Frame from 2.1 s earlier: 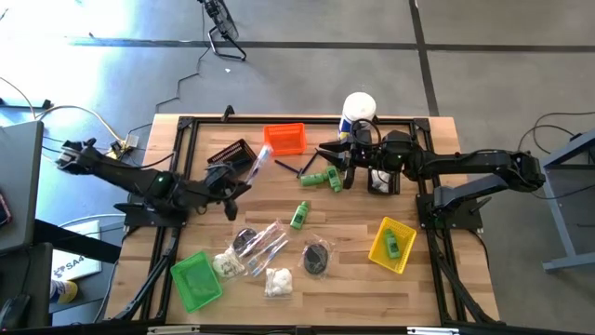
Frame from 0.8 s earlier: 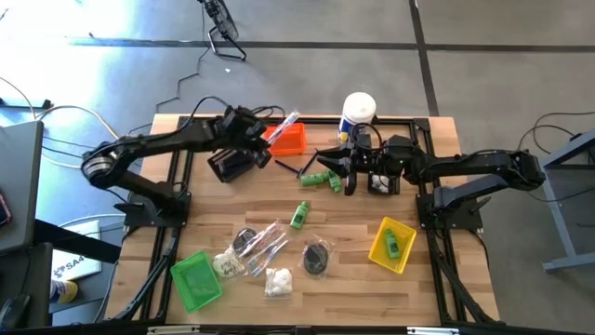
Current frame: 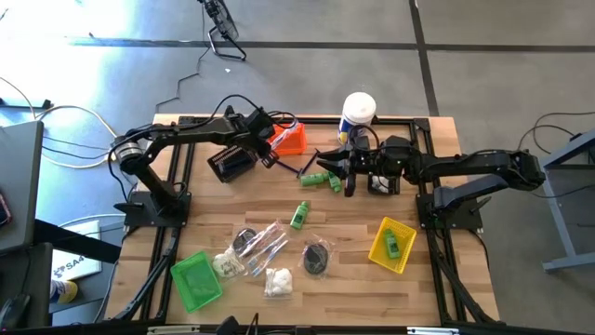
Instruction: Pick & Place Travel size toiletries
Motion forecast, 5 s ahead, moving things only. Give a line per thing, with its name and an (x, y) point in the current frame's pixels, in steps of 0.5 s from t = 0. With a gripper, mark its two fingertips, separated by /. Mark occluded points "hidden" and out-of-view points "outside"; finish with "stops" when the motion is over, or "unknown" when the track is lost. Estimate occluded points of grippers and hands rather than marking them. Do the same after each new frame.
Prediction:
robot's left gripper: (269, 149)/(270, 150) (269, 145)/(275, 151) (276, 154)/(280, 158) (290, 146)/(290, 146) (289, 142)/(289, 142) (290, 142)/(290, 142) (290, 150)/(290, 150) (270, 170)/(270, 170) (253, 180)/(253, 180) (255, 200)/(255, 200) (256, 203)/(256, 203)
robot's right gripper: (317, 161)/(318, 156) (317, 162)/(318, 157) (317, 160)/(318, 155) (322, 162)/(321, 156) (322, 158)/(322, 158) (323, 166)/(323, 166) (322, 164)/(322, 164) (319, 160)/(319, 160) (318, 160)/(318, 160) (317, 176)/(317, 176) (315, 190)/(315, 190)

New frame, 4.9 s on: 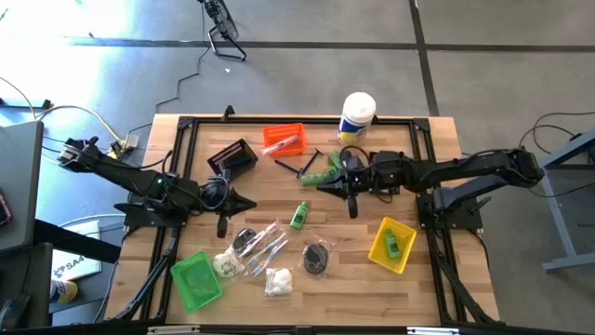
robot's left gripper: (257, 204)/(257, 204) (246, 202)/(246, 202) stops
robot's right gripper: (317, 187)/(317, 187) (299, 198)/(299, 198) (298, 211)/(298, 211) (292, 208)/(292, 208) (297, 220)/(296, 211) (300, 227)/(296, 212) (301, 231)/(296, 216) (304, 231)/(298, 217) (311, 233)/(305, 219) stops

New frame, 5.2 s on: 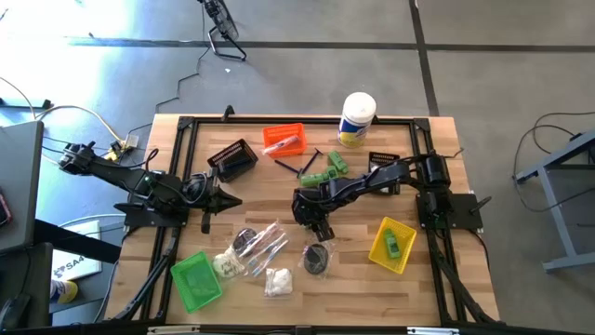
small green bottle: hidden (305, 207) (310, 187) (336, 172) (368, 195) (378, 221) (384, 231) (387, 241) (385, 244) stops
robot's right gripper: (310, 229)/(307, 220) (305, 219)/(303, 210) (306, 196)/(307, 186) (340, 190)/(344, 182) (366, 205)/(371, 198) (374, 225)/(381, 220) (383, 239)/(391, 236) (385, 240)/(395, 236) (387, 241)/(396, 237) (379, 219)/(382, 216) (356, 205)/(357, 202)

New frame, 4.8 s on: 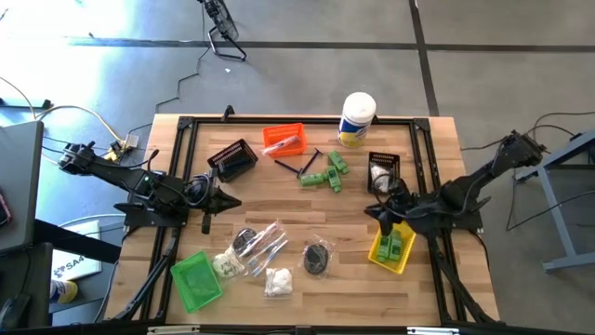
robot's left gripper: (242, 203)/(242, 203) (242, 203)/(242, 203) (242, 203)/(242, 203) (242, 203)/(242, 203) (243, 207)/(243, 207) (247, 220)/(247, 220) (247, 222)/(247, 222) (246, 217)/(248, 225) (249, 215)/(250, 226) (257, 216)/(260, 228) (258, 219)/(263, 230)
robot's right gripper: (365, 211)/(366, 209) (347, 195)/(349, 193) (332, 187)/(333, 184) (321, 187)/(322, 184) stops

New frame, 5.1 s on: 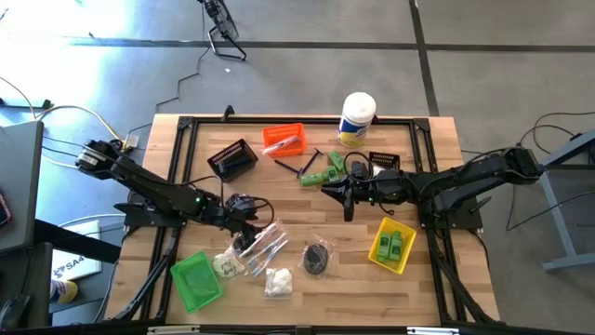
robot's left gripper: (258, 219)/(263, 230) (258, 217)/(264, 228) (260, 221)/(267, 231) (262, 225)/(268, 235) (261, 225)/(267, 235) (261, 227)/(266, 236) (263, 228)/(267, 236) (263, 229)/(268, 237) (263, 229)/(268, 237) (263, 229)/(268, 236) (267, 233)/(268, 235)

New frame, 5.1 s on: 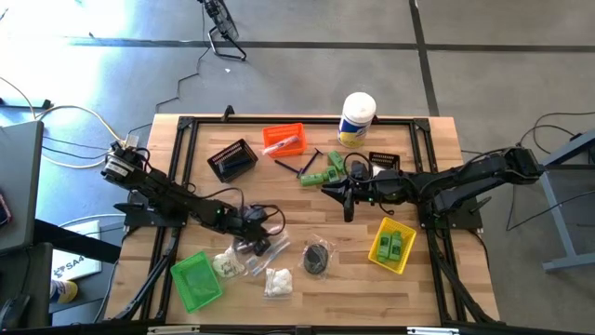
wrapped toothbrush kit: (260, 239) (261, 238) (263, 234) (266, 229) (270, 216) (273, 186) (273, 156) (274, 137) stops
robot's left gripper: (269, 234)/(270, 235) (271, 234)/(272, 234) (274, 227)/(274, 227) (275, 224)/(276, 225) (285, 214)/(285, 215) (283, 176)/(283, 177) (276, 143)/(277, 143) (280, 129)/(280, 130) (281, 131)/(282, 132) (281, 134)/(283, 136) (283, 128)/(288, 134)

